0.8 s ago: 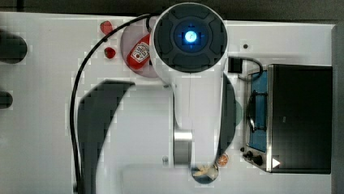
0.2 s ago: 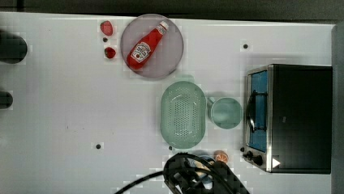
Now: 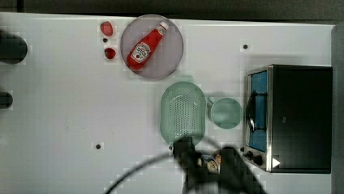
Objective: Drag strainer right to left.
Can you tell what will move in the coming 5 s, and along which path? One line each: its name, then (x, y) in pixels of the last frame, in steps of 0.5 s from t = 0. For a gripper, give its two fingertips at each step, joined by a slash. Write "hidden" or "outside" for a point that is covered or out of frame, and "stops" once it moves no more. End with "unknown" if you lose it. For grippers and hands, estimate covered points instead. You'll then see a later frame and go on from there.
green oval strainer: (183, 114) (183, 114) (183, 114) (182, 114) (180, 113) (173, 110) (159, 110) (141, 110) (124, 110) (103, 111) (87, 113)
gripper: (211, 185)/(187, 149) (188, 154)/(179, 128) (177, 127)/(170, 103) (169, 128)/(167, 107) (165, 128)/(163, 106) (158, 125)/(157, 104) (137, 122)/(136, 101) (122, 129)/(121, 108) (108, 121)/(109, 100) (94, 122)/(94, 101) (75, 123)/(78, 101)

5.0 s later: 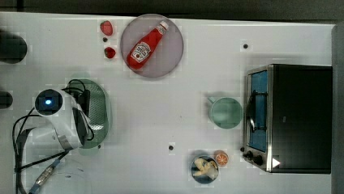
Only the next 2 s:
green oval strainer: (86, 114) (79, 113) (73, 112) hidden hidden
gripper: (75, 123)/(76, 101) (62, 121)/(63, 99) (61, 126)/(60, 104) (67, 113)/(59, 88) (165, 69)/(146, 31)

